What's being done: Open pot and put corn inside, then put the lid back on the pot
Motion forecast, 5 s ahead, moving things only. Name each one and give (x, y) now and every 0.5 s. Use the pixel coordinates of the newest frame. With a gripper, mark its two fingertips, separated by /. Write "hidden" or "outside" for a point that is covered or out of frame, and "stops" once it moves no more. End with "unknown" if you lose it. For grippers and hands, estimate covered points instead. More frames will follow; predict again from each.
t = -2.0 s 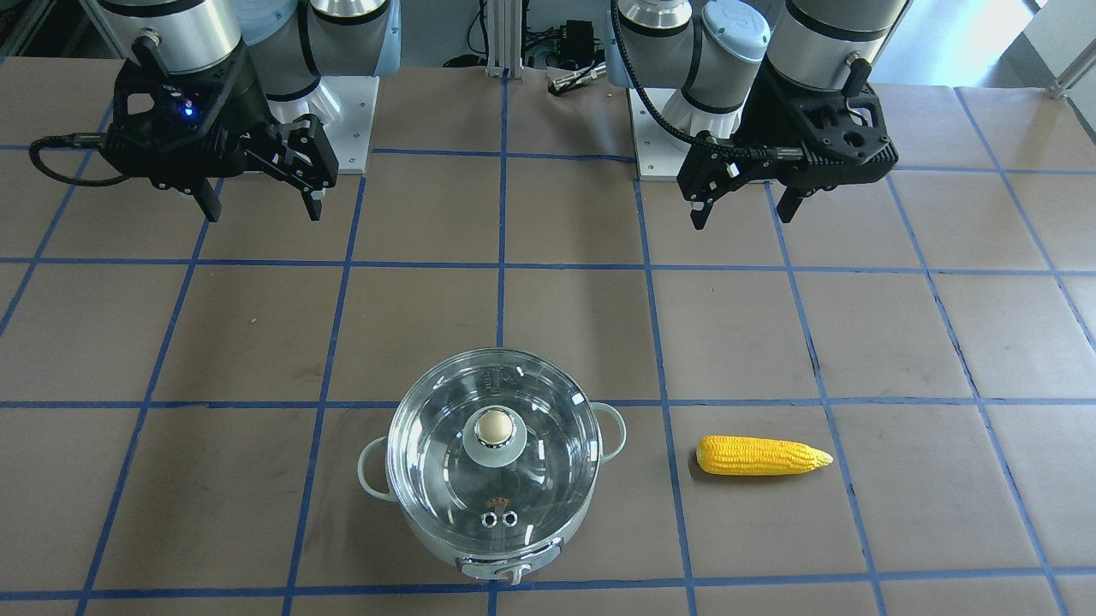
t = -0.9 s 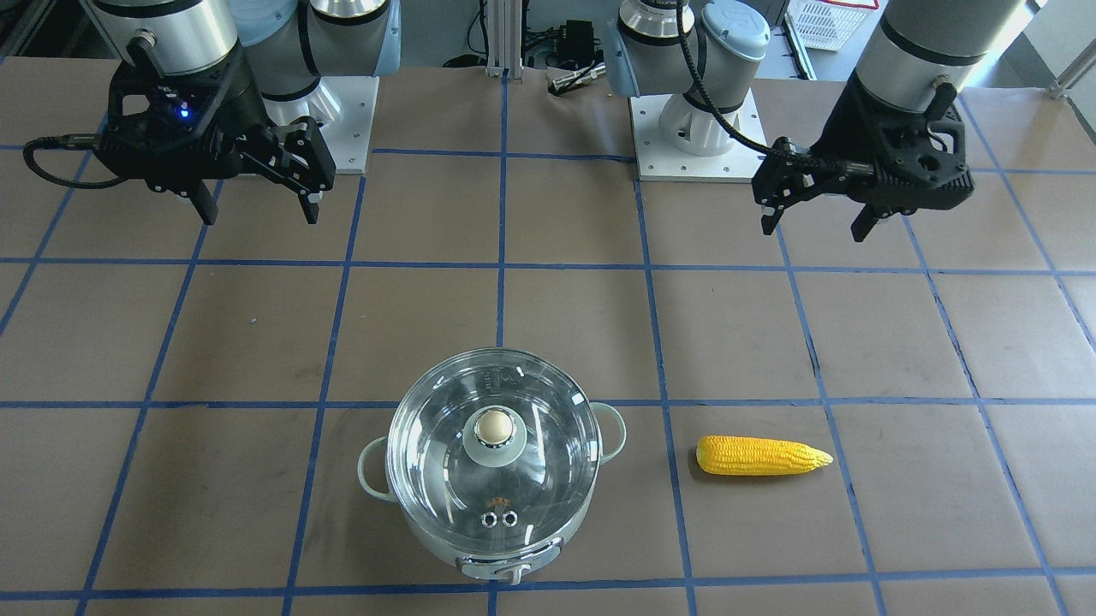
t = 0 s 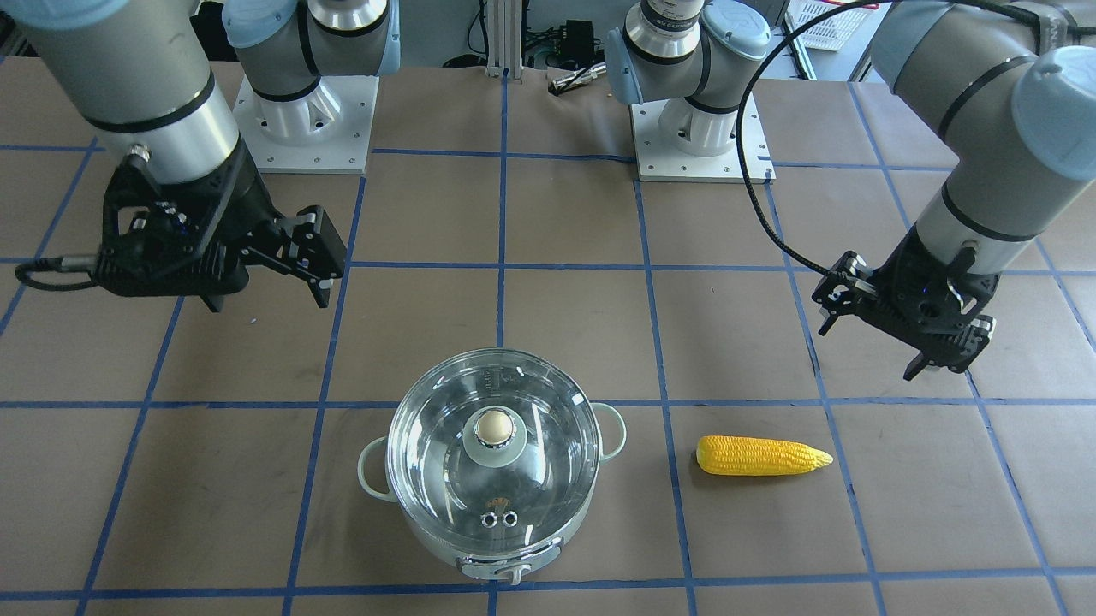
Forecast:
glass pot lid with knob: (493, 448) (493, 448) (493, 448) (493, 448) (493, 448) (495, 450) (489, 446) (430, 401) (334, 319) (256, 247) (267, 231)
yellow corn cob: (762, 455) (762, 455) (762, 455) (762, 455) (762, 455) (762, 455) (762, 455) (760, 457) (763, 431) (746, 410) (645, 427)
robot's left gripper: (903, 369)/(825, 330) (872, 413)/(815, 357) (828, 440)/(795, 377) (811, 465)/(787, 402) (792, 490)/(773, 425) (777, 497)/(761, 433) (767, 490)/(752, 427) (753, 475)/(747, 443) (760, 463)/(754, 431) (743, 425)/(734, 399) (639, 445)/(630, 422)
robot's right gripper: (320, 294)/(222, 296) (424, 390)/(331, 391) (513, 427)/(429, 426) (523, 441)/(444, 441) (528, 441)/(456, 443) (518, 444)/(474, 446) (518, 446)/(474, 448) (468, 397)/(420, 400) (317, 302)/(263, 303) (271, 229)/(218, 230) (282, 215)/(232, 215)

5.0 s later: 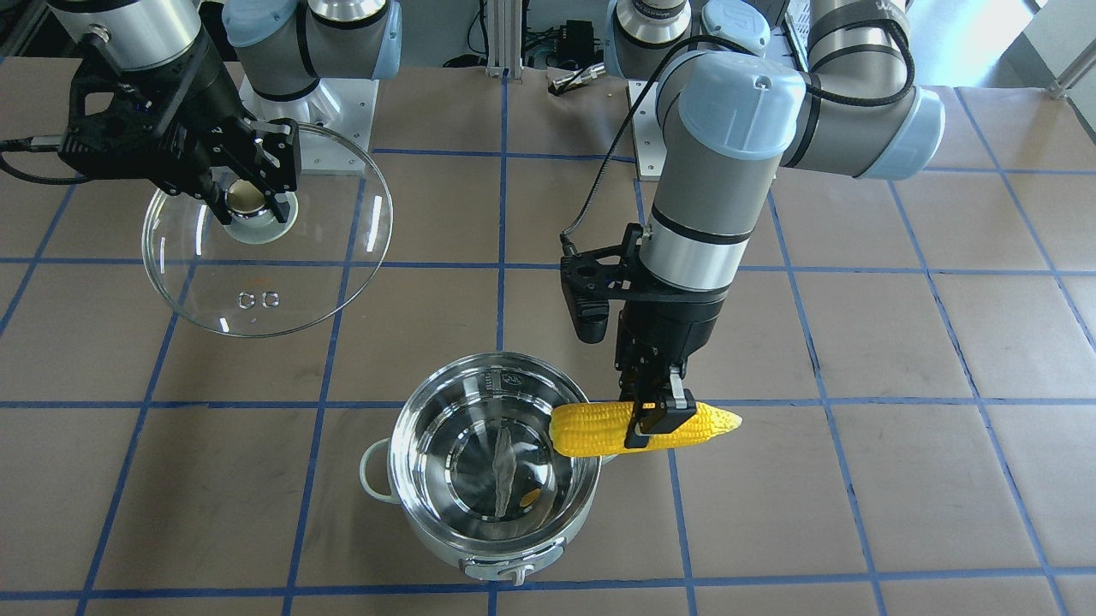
glass pot lid with knob: (267, 231) (265, 235) (262, 238) (260, 241) (259, 241) (247, 251) (306, 303) (411, 381) (476, 430) (486, 438) (495, 446)
yellow corn cob: (642, 428) (591, 435) (541, 443) (493, 452) (493, 481) stops
robot's left gripper: (635, 445)/(626, 422) (528, 466)/(522, 443) (488, 464)/(483, 441) (484, 470)/(480, 445) (494, 478)/(478, 420) (563, 448)/(526, 388) (777, 412)/(693, 368) (834, 311)/(745, 297) (839, 270)/(754, 269) (790, 251)/(707, 251) (763, 236)/(683, 231)
robot's right gripper: (282, 214)/(232, 215) (284, 208)/(233, 209) (279, 214)/(227, 214) (278, 223)/(226, 224) (276, 223)/(224, 224) (269, 227)/(215, 228) (291, 275)/(235, 278) (439, 376)/(388, 377) (505, 421)/(461, 420) (516, 435)/(472, 434) (518, 440)/(475, 439)

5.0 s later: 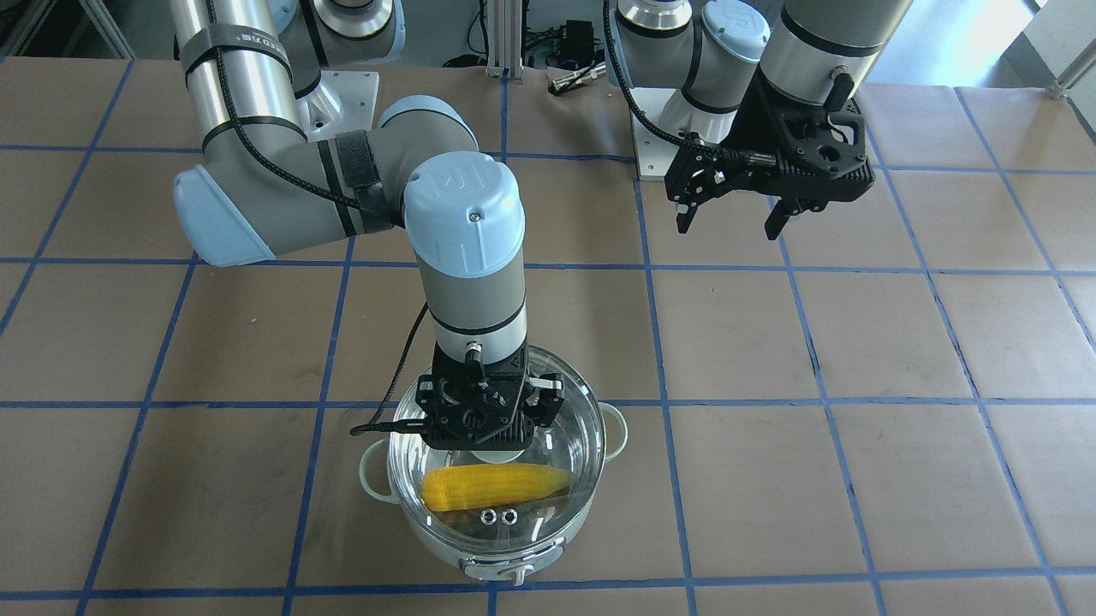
robot's right gripper: (518, 440)/(475, 439) (517, 441)/(474, 440) (515, 442)/(472, 441) (515, 444)/(472, 443) (515, 445)/(473, 444) (515, 445)/(473, 444) (515, 443)/(473, 443) (528, 442)/(461, 442) (472, 377)/(385, 382) (386, 269)/(297, 271) (364, 194)/(274, 192)

